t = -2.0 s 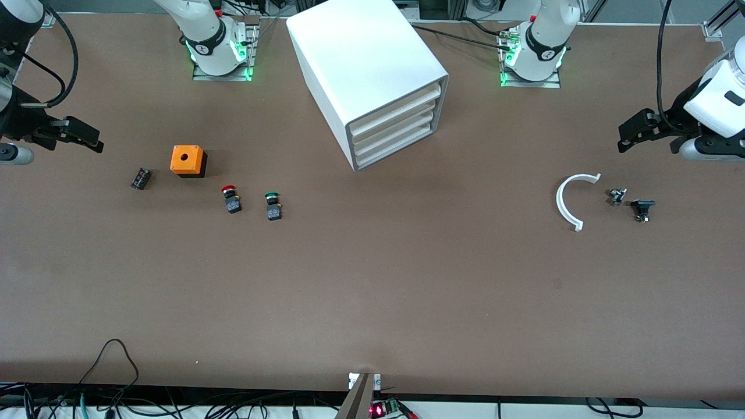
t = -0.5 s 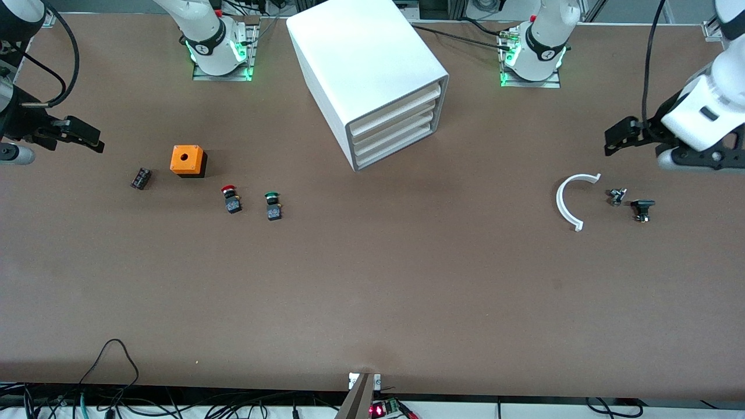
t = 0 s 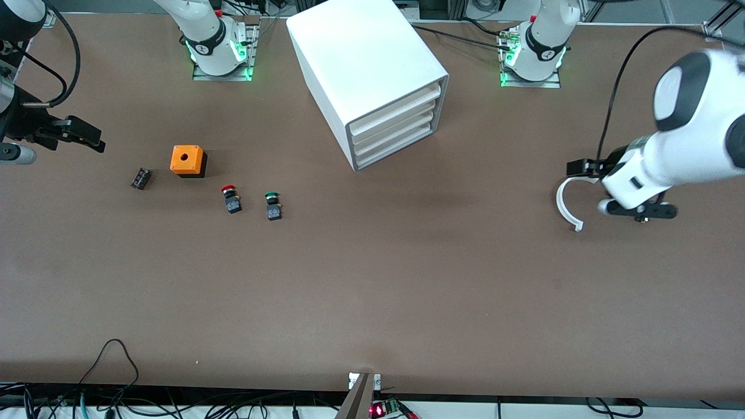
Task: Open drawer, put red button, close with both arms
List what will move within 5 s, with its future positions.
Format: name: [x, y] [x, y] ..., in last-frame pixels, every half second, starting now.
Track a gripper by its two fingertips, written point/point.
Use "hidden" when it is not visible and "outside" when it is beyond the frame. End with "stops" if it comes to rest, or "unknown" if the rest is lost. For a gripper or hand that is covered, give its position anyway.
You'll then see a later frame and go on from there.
red push button: [232, 199] [232, 199] [232, 199] [232, 199] [232, 199] [232, 199] [232, 199] [232, 199] [232, 199] [228, 205] [223, 213]
white drawer: [376, 85] [376, 85] [376, 85] [376, 85] [376, 85] [387, 104] [402, 128] [409, 140] [412, 146] stops
robot's left gripper: [569, 173]/[608, 176] [486, 160]/[508, 164] [441, 137]/[452, 148] [407, 116]/[419, 128] [403, 108]/[412, 118] [406, 112]/[407, 114] [433, 147]/[434, 149] [450, 168]/[452, 172] [487, 189]/[500, 205] [555, 189]/[578, 209] [628, 150]/[670, 161]
robot's right gripper: [57, 146]/[101, 148] [58, 146]/[101, 148] [65, 151]/[108, 153] [138, 187]/[177, 184] [189, 204]/[224, 199] [205, 205]/[236, 199] [213, 205]/[242, 198] [215, 205]/[241, 198] [222, 204]/[237, 200] [223, 205]/[235, 202] [214, 220]/[228, 216]

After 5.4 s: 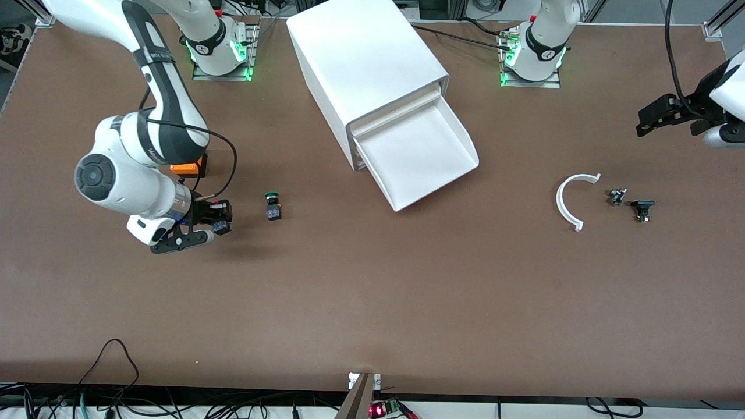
red push button: [219, 220] [240, 217] [281, 206] [341, 180] [374, 171] [406, 161] [414, 157] [412, 155] [412, 148] stops
robot's left gripper: [640, 132]/[689, 131] [637, 135]/[686, 128] [643, 135]/[689, 128] [643, 135]/[688, 128] [642, 136]/[688, 129] [642, 137]/[687, 130] [641, 137]/[687, 130] [644, 142]/[689, 134] [641, 148]/[685, 141] [622, 172]/[665, 166] [528, 209]/[563, 200]
robot's right gripper: [214, 222]/[228, 219] [235, 221]/[249, 216] [273, 210]/[287, 200] [336, 189]/[346, 175] [386, 184]/[390, 167] [414, 167]/[413, 152] [421, 160]/[419, 146] [415, 160]/[411, 146] [415, 153]/[411, 138] [406, 165]/[402, 132] [333, 202]/[358, 169]

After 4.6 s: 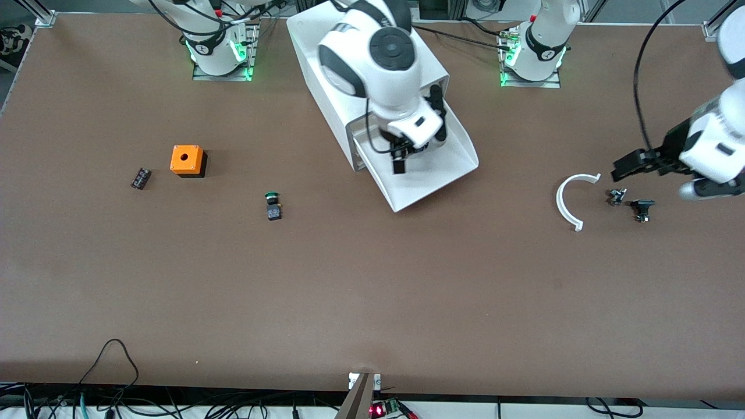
red push button: [412, 145] [412, 145] [412, 145] [405, 135] [399, 126] hidden hidden hidden hidden hidden hidden
white drawer: [413, 148] [413, 148] [413, 148] [406, 136] [398, 123] [389, 108] [381, 93] [376, 85] stops
robot's left gripper: [613, 178]/[655, 173] [515, 211]/[549, 202] [466, 221]/[494, 210] [445, 200]/[475, 192] [420, 166]/[450, 164] [410, 144]/[441, 144] [409, 137]/[439, 139] [409, 135]/[440, 136] [431, 159]/[463, 157] [503, 178]/[539, 168] [594, 150]/[637, 140]
robot's right gripper: [397, 171]/[395, 137] [325, 205]/[353, 175] [236, 218]/[278, 217] [118, 207]/[162, 221] [59, 181]/[106, 193] [51, 165]/[97, 174] [49, 167]/[94, 173] [45, 162]/[91, 168] [50, 154]/[95, 158] stops

